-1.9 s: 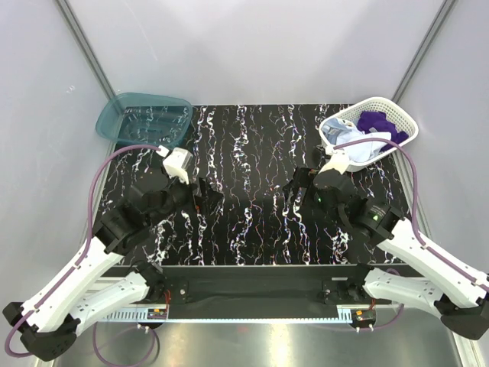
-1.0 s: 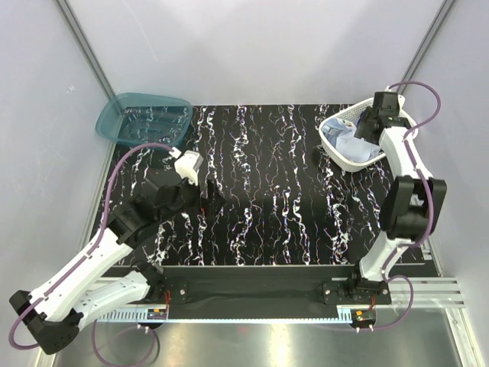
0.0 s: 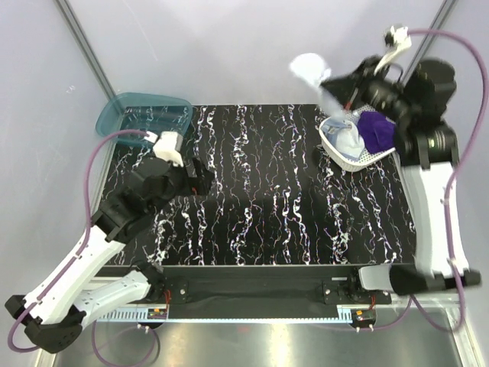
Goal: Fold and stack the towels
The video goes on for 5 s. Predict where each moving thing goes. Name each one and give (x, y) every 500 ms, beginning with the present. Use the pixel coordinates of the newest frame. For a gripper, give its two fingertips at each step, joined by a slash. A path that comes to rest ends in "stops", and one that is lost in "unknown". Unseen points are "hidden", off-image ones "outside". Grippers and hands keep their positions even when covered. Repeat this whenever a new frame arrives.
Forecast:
white towel: (319, 82) (253, 222) (253, 223) (253, 223) (253, 223) (254, 225) (255, 227) (255, 227) (252, 210) (258, 166) (268, 199)
left gripper: (206, 194)/(214, 177) (196, 210)/(203, 200) (203, 187)/(213, 178) (219, 176)/(232, 169) (218, 177)/(233, 170) (221, 185)/(234, 181) (220, 197)/(229, 192) (222, 200)/(227, 196) (219, 176)/(224, 173) (214, 155)/(217, 151) (215, 164)/(218, 160)
right gripper: (324, 87)/(321, 83) (285, 232)/(281, 227) (271, 171)/(263, 167) (260, 174)/(251, 170) (256, 173)/(248, 169) (248, 185)/(243, 181) (242, 189)/(239, 185) (242, 189)/(238, 186) (257, 167)/(254, 163) (308, 145)/(306, 141) (329, 163)/(327, 158)

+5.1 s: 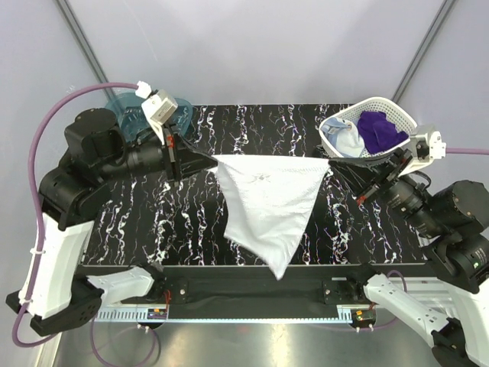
white towel: (269, 205) (255, 202) (248, 184) (248, 195) (249, 208) (251, 211) stops
left gripper: (215, 165)/(218, 161) (212, 137)/(216, 133) (215, 135)/(219, 133) (214, 159)/(218, 157) (214, 203)/(218, 201) (209, 221)/(214, 217) (210, 221)/(217, 218) (211, 227)/(219, 227) (214, 230)/(219, 230) (212, 230)/(217, 230) (209, 232)/(216, 233)
right gripper: (331, 165)/(329, 161) (294, 132)/(291, 127) (285, 128)/(282, 125) (286, 156)/(283, 153) (291, 204)/(287, 201) (293, 232)/(288, 228) (293, 234)/(286, 230) (290, 237)/(284, 234) (289, 238)/(285, 236) (288, 238)/(283, 235) (286, 242)/(279, 239)

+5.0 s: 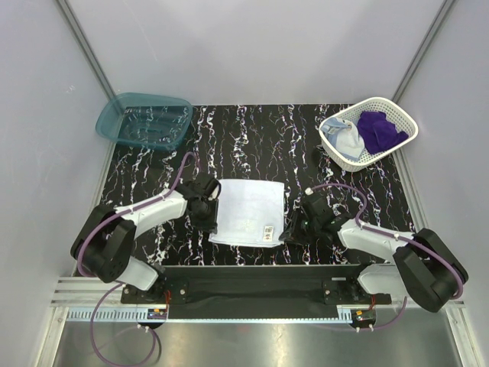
white towel: (248, 213) (248, 213) (246, 212) (245, 214) (243, 215) (242, 216) (240, 216) (238, 217) (237, 219) (237, 216) (241, 213)
left gripper: (209, 232)/(216, 233) (210, 234)/(215, 234) (208, 230)/(212, 230) (206, 231)/(211, 231) (203, 232)/(209, 232) (200, 237)/(208, 237) (199, 233)/(205, 232) (197, 229)/(207, 228) (204, 207)/(216, 209) (205, 187)/(217, 189) (207, 173)/(221, 173)
right gripper: (286, 242)/(279, 239) (283, 241)/(280, 238) (280, 236)/(276, 233) (278, 240)/(273, 237) (275, 244)/(271, 240) (274, 245)/(269, 243) (272, 244)/(268, 241) (273, 244)/(266, 241) (275, 232)/(267, 227) (274, 198)/(266, 195) (281, 182)/(273, 180)

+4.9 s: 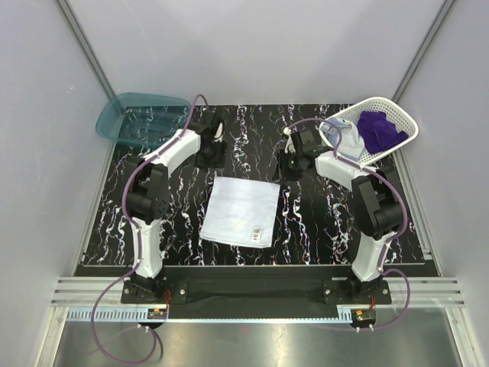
white towel: (241, 213) (241, 213) (241, 213) (242, 211) (242, 210) (242, 210) (244, 205) (246, 198) (246, 197) (245, 204) (243, 211)
left gripper: (208, 173)/(221, 173) (204, 175)/(219, 172) (211, 174)/(219, 174) (213, 173)/(219, 174) (216, 177)/(222, 180) (218, 177)/(222, 179) (217, 170)/(221, 172) (216, 163)/(221, 164) (212, 168)/(217, 169) (207, 186)/(213, 187) (202, 204)/(208, 205)
right gripper: (280, 182)/(273, 179) (281, 184)/(274, 183) (280, 186)/(276, 185) (282, 183)/(279, 184) (283, 183)/(279, 184) (283, 183)/(279, 184) (285, 178)/(281, 179) (287, 172)/(283, 172) (288, 178)/(284, 177) (285, 199)/(281, 198) (282, 221)/(277, 219)

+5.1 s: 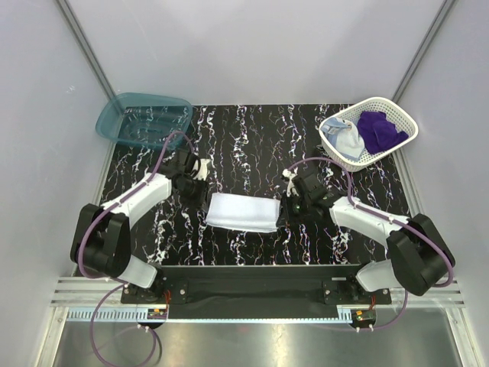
white towel: (243, 213) (243, 213) (244, 214) (243, 214) (244, 214) (240, 201) (214, 155) (179, 124) (162, 124) (155, 128) (153, 127)
left gripper: (201, 209)/(207, 210) (209, 209)/(219, 212) (210, 216)/(221, 219) (206, 204)/(215, 207) (210, 208)/(220, 211) (213, 192)/(219, 194) (196, 142)/(201, 140) (162, 115)/(167, 113) (147, 120)/(153, 118) (136, 121)/(149, 119) (195, 116)/(208, 114)
right gripper: (281, 226)/(277, 225) (285, 224)/(276, 222) (278, 230)/(269, 227) (279, 220)/(269, 217) (278, 221)/(267, 218) (276, 216)/(264, 212) (273, 203)/(261, 197) (270, 199)/(258, 195) (267, 195)/(256, 192) (266, 192)/(255, 188) (310, 139)/(301, 131)

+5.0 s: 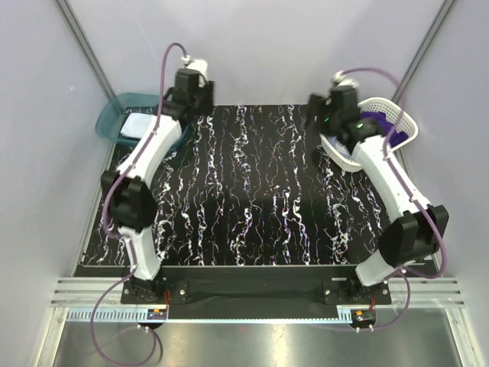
blue and white patterned towel: (343, 138) (343, 138) (343, 138) (339, 127) (310, 144) (263, 215) stops
left gripper: (199, 115)/(212, 113) (241, 177)/(249, 172) (242, 182)/(254, 179) (234, 178)/(247, 168) (215, 178)/(226, 162) (207, 196)/(216, 183) (221, 211)/(232, 206) (225, 215)/(235, 208) (228, 212)/(238, 208) (230, 207)/(237, 208) (231, 205)/(237, 208)
right gripper: (313, 135)/(304, 127) (347, 119)/(337, 113) (348, 126)/(340, 120) (336, 102)/(332, 98) (308, 106)/(303, 101) (281, 199)/(276, 195) (286, 210)/(282, 206) (288, 196)/(283, 194) stops

